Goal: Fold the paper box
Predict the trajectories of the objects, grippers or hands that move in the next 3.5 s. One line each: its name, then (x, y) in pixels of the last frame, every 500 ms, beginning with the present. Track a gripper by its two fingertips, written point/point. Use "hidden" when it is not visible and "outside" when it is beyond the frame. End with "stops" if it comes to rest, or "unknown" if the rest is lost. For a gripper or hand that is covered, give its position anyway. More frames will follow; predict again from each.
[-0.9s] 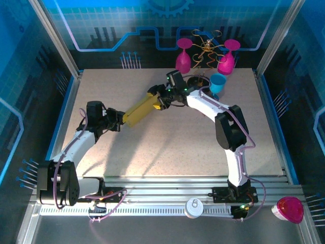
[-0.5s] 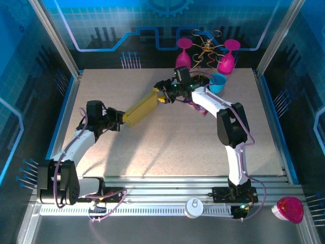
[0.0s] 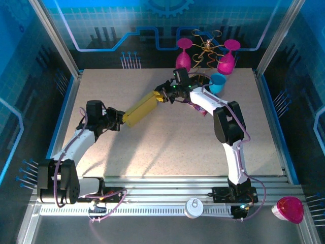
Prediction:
yellow paper box: (141, 109) (145, 110) (149, 114) (153, 121) stops
robot's left gripper: (126, 116)/(126, 116) (126, 118)/(127, 115) (127, 134)/(128, 125) (111, 130)/(120, 115) (88, 140)/(105, 132) (99, 126)/(115, 122) (111, 116)/(129, 117) (101, 117)/(119, 115)
robot's right gripper: (154, 94)/(156, 97) (156, 96)/(157, 97) (172, 101)/(177, 108) (203, 108)/(219, 117) (218, 137)/(237, 137) (211, 116)/(229, 115) (213, 111)/(231, 110) (213, 115)/(231, 114)

